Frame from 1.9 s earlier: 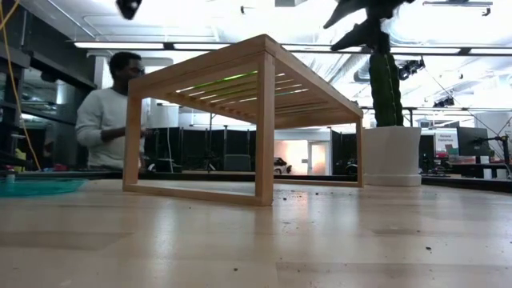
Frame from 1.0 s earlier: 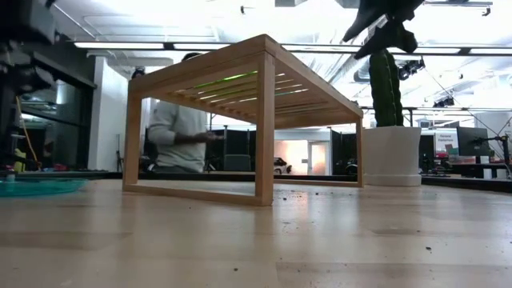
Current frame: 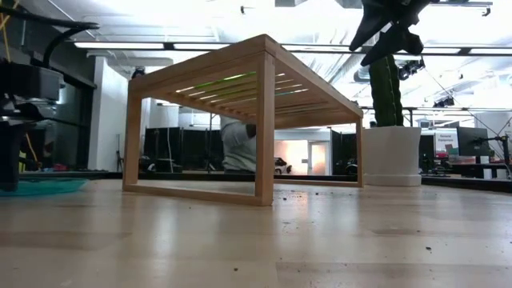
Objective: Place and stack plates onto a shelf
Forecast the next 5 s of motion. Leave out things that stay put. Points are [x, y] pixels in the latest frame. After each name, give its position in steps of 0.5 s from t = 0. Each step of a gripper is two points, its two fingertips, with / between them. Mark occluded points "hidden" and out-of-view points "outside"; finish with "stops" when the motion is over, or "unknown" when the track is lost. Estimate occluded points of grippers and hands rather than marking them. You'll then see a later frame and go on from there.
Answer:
translucent teal plate: [30, 187] [54, 181] [30, 88] [140, 25] [230, 4] [280, 27] [306, 59] [302, 79] [301, 86] hidden hidden
robot's left gripper: [13, 188]/outside [30, 168]/[30, 168] outside outside outside [267, 11]/[267, 11] [289, 39]/[289, 39] [278, 72]/[278, 72] [278, 74]/[277, 75] [275, 50]/[275, 48] outside
robot's right gripper: [351, 51]/[362, 64] [359, 55]/[367, 67] [361, 54]/[367, 66] [368, 38]/[372, 52] [367, 22]/[371, 38] [361, 16]/[365, 33] [355, 14]/[361, 30] stops

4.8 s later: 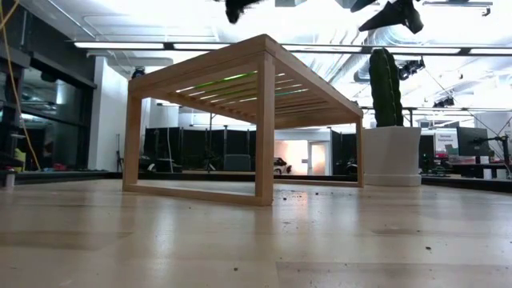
robot's left gripper: outside outside outside outside [125, 15]/[125, 15] [124, 16]/[124, 16] [124, 19]/[124, 19] [120, 54]/[120, 54] [112, 55]/[112, 55] stops
robot's right gripper: [352, 14]/[360, 30] [348, 5]/[355, 22] outside/[352, 17] outside/[352, 17] outside/[353, 17] [380, 10]/[380, 13] [395, 50]/[395, 50] [404, 59]/[404, 59] [406, 69]/[406, 69] stops

